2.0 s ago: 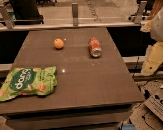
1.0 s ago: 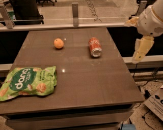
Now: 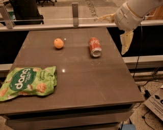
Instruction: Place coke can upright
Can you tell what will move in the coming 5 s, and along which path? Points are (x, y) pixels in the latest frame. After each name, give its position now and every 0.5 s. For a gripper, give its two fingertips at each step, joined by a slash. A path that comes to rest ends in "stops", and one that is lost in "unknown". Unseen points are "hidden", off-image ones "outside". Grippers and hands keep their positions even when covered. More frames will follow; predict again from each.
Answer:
robot gripper: (97, 20)/(123, 54) (96, 20)/(123, 54) (95, 19)/(123, 53) (85, 22)/(118, 47) (80, 25)/(114, 41) (78, 28)/(113, 34) (82, 30)/(115, 32) (82, 34)/(115, 36) (80, 41)/(113, 43) (80, 44)/(109, 46) (82, 46)/(105, 46)

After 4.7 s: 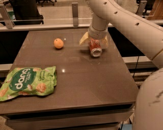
red coke can: (95, 47) (94, 47) (94, 46) (92, 44) (90, 42) (90, 40) (90, 37) (90, 33) (89, 33) (88, 33) (88, 35)
robot gripper: (80, 45)/(107, 47) (84, 46)/(104, 46) (87, 47)/(101, 46) (85, 44)/(99, 43) (83, 41)/(97, 40) (82, 39)/(95, 38) (82, 34)/(91, 31) (83, 30)/(90, 27) (82, 30)/(88, 27) (82, 31)/(88, 28) (83, 34)/(88, 30)

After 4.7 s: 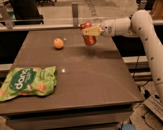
red coke can: (88, 34) (88, 36) (89, 39) (89, 40) (88, 40) (87, 40) (88, 42) (89, 45) (90, 46) (91, 47) (91, 47)
robot gripper: (82, 32)/(88, 28) (83, 35)/(88, 31) (84, 38)/(89, 32) (84, 40)/(89, 33) (83, 40)/(88, 33) (83, 40)/(88, 33) (84, 43)/(89, 34) (85, 46)/(90, 37) (86, 47)/(91, 38) (87, 48)/(92, 39) (87, 48)/(92, 40)

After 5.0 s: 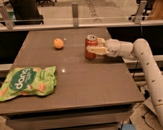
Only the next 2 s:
robot gripper: (87, 48)/(92, 40) (92, 54)/(93, 37) (96, 59)/(94, 35) (102, 56)/(100, 30) (108, 54)/(106, 26)

